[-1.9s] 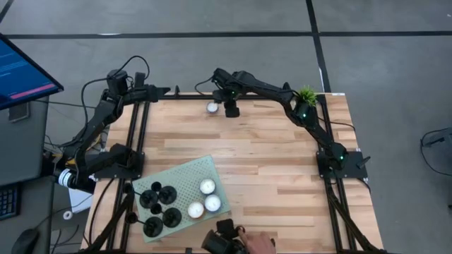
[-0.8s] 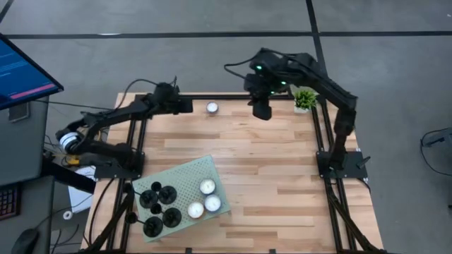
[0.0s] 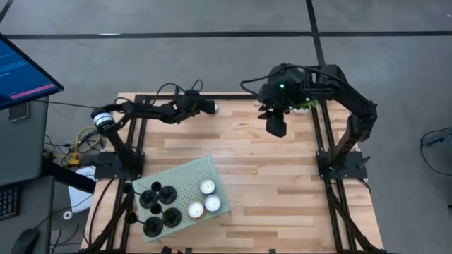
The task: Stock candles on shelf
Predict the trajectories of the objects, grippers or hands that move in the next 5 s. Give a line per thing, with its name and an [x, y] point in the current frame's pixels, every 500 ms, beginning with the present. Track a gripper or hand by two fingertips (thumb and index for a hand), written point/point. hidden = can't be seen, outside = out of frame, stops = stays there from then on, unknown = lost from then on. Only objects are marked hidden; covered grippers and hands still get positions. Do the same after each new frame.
white candle in glass jar: [213, 108] hidden hidden hidden hidden hidden hidden [198, 148] [190, 165] [186, 176] [187, 182]
left gripper: [207, 103]/[208, 114] [213, 102]/[213, 114] [212, 103]/[213, 114] [211, 103]/[212, 114] [211, 103]/[212, 114] [210, 110]/[209, 120] [205, 125]/[203, 135] [201, 140]/[196, 150] [194, 159]/[186, 170] [190, 170]/[182, 180] [191, 177]/[182, 187]
right gripper: [258, 109]/[258, 117] [258, 117]/[257, 126] [258, 121]/[257, 129] [258, 124]/[257, 133] stops

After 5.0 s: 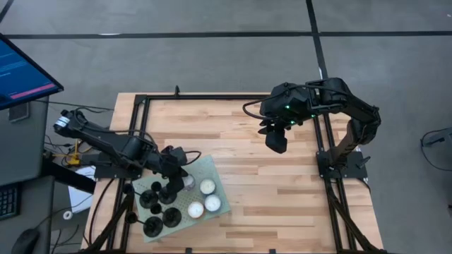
left gripper: [191, 177]/[182, 187] [192, 178]/[183, 188] [191, 179]/[182, 189] [191, 180]/[182, 191] [190, 182]/[180, 193] [188, 182]/[178, 191] [182, 159]/[180, 166] [148, 118]/[147, 122] [138, 114]/[138, 116] [139, 121]/[139, 123] [150, 132]/[150, 134]
right gripper: [259, 124]/[258, 132] [259, 124]/[258, 132] [259, 124]/[258, 132] [259, 124]/[258, 132] [259, 124]/[258, 132] [259, 124]/[258, 132] [264, 98]/[262, 106] [289, 66]/[288, 74] [292, 83]/[292, 88] [291, 109]/[291, 111] [296, 126]/[296, 128]

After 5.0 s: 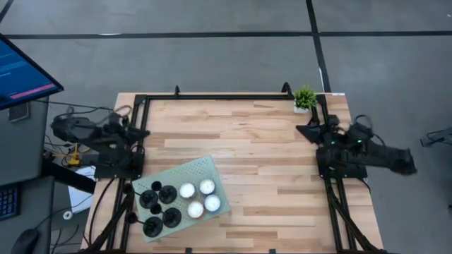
left gripper: [150, 132]/[150, 134] [167, 157]/[167, 159] [169, 161]/[169, 163] [177, 160]/[177, 162] [180, 160]/[180, 162] [181, 157]/[181, 159] stops
right gripper: [296, 126]/[296, 128] [282, 141]/[282, 143] [293, 146]/[293, 147] [287, 143]/[287, 145] stops
hand on the left: outside outside outside outside outside outside outside [2, 248]/[23, 235] [14, 239]/[32, 238] [18, 237]/[33, 239] [18, 237]/[32, 239]

